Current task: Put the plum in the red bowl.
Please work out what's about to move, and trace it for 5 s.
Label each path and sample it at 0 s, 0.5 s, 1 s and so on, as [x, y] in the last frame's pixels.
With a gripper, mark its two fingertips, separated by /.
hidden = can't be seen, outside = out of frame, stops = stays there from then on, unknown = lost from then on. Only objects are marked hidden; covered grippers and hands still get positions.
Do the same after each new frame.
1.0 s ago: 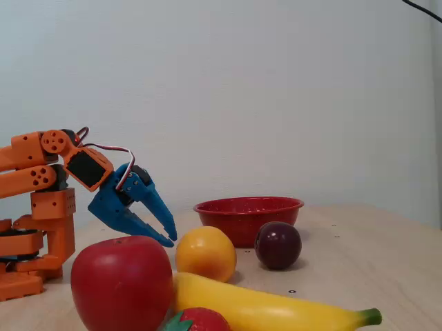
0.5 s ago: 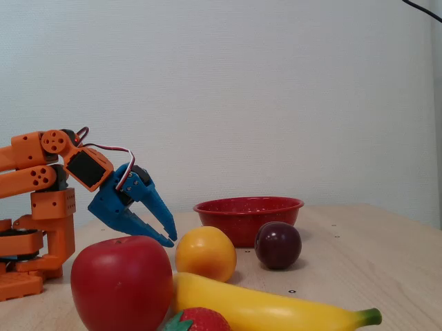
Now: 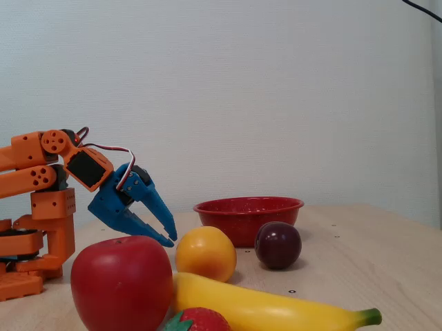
dark purple plum: [278, 246] [278, 246] [278, 246] [278, 246] [281, 245] [288, 245] [291, 244] [292, 241] [294, 241] [285, 241] [288, 159]
blue robot gripper: [173, 246]/[175, 239] [173, 246]/[176, 240] [192, 219]/[196, 213] [219, 208]/[247, 198] [242, 222]/[287, 208] [257, 244]/[306, 228] [267, 258]/[318, 240] [270, 258]/[320, 239] [272, 257]/[320, 239] [262, 254]/[310, 239] [269, 178]/[313, 152]

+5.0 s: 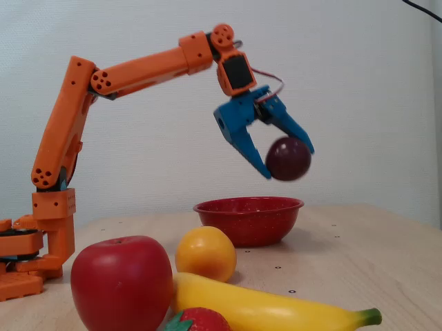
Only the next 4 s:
dark purple plum: [288, 159] [251, 128] [238, 170] [256, 197] [266, 217] [265, 218] [268, 217] stops
blue robot gripper: [269, 178]/[313, 152] [239, 146]/[267, 117] [224, 184]/[254, 164] [238, 202]/[268, 181] [246, 187]/[269, 172] [242, 158]/[253, 150] [223, 151]/[229, 143] [186, 177]/[190, 170] [171, 230]/[174, 223]

